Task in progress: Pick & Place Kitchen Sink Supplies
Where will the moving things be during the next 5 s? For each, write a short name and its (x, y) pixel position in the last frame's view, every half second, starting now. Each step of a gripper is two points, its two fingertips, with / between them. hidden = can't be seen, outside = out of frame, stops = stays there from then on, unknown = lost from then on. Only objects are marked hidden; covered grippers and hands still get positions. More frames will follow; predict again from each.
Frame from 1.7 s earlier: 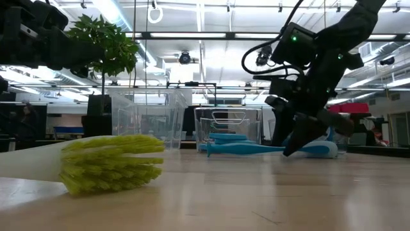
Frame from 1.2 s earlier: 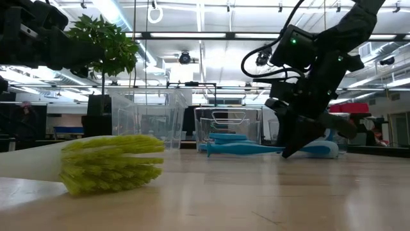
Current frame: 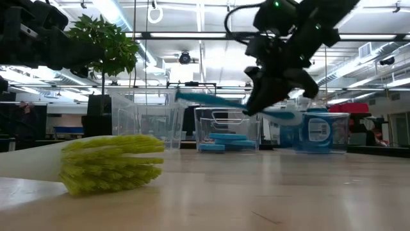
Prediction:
blue dish brush: (240, 108) (211, 50) (195, 26) (180, 39) (168, 52) (164, 65) (169, 87) (170, 108) (167, 114) stops
robot's right gripper: (248, 115)/(247, 115) (214, 59)/(213, 59) (195, 28)/(194, 26) (185, 52)/(185, 50) (179, 63)/(179, 61) (168, 68)/(167, 66) (178, 89)/(177, 87) (181, 95)/(179, 92) (181, 95)/(179, 91) (181, 92)/(179, 88) (184, 59)/(184, 56)

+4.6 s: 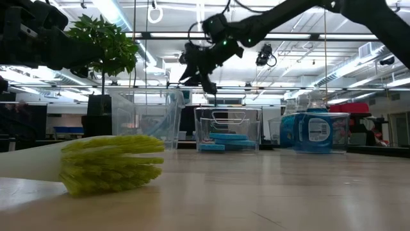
robot's right gripper: (181, 85)/(179, 81) (184, 55)/(185, 53) (187, 58)/(187, 57) (202, 24)/(199, 24) outside outside outside outside outside outside outside

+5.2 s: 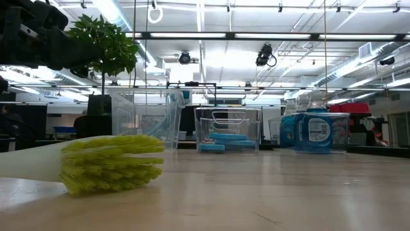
yellow and white dish brush: hidden hidden hidden hidden hidden hidden hidden (211, 10) (202, 16) (184, 24) (176, 35)
robot's right gripper: outside outside outside outside outside outside outside outside (194, 7)/(194, 8) (176, 20)/(178, 22) (168, 37)/(170, 39)

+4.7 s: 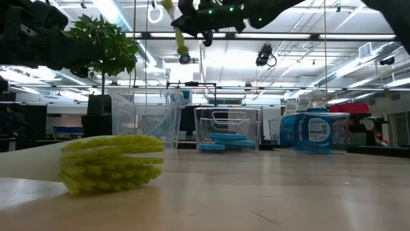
yellow and white dish brush: (176, 27) (176, 41) (175, 55) (175, 66) (174, 63) (171, 61) (168, 73) (164, 83) (162, 92) (160, 93) (160, 111)
robot's right gripper: (171, 24)/(173, 26) (168, 47)/(169, 48) (172, 57)/(174, 59) (172, 61)/(173, 63) (171, 54)/(172, 56) (167, 59)/(168, 60) (165, 68)/(167, 70) (158, 77)/(160, 79) (158, 88)/(160, 90) (156, 88)/(158, 90) (155, 89)/(160, 93)

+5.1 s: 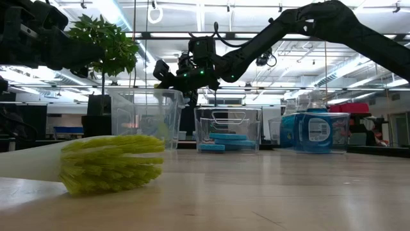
yellow and white dish brush: (160, 116) (152, 119) stops
robot's right gripper: (155, 89)/(160, 93) (154, 79)/(160, 84) (142, 50)/(148, 57) (133, 17)/(138, 27) outside outside outside outside/(24, 44) outside/(18, 118) outside/(11, 152) outside/(13, 175)

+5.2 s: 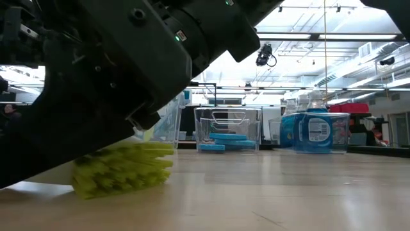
yellow and white dish brush: (86, 169) (88, 115) (89, 62) (124, 15) (164, 7) (165, 16) (167, 29) (169, 56) (167, 78) (163, 91) (160, 100)
robot's right gripper: outside/(9, 176) outside (37, 74)/(41, 77) (98, 5)/(100, 10) outside/(150, 1) (169, 22)/(170, 24) (177, 31)/(179, 31) (179, 60)/(178, 57) (180, 78)/(178, 75) (175, 90)/(173, 87) (174, 97)/(171, 93)

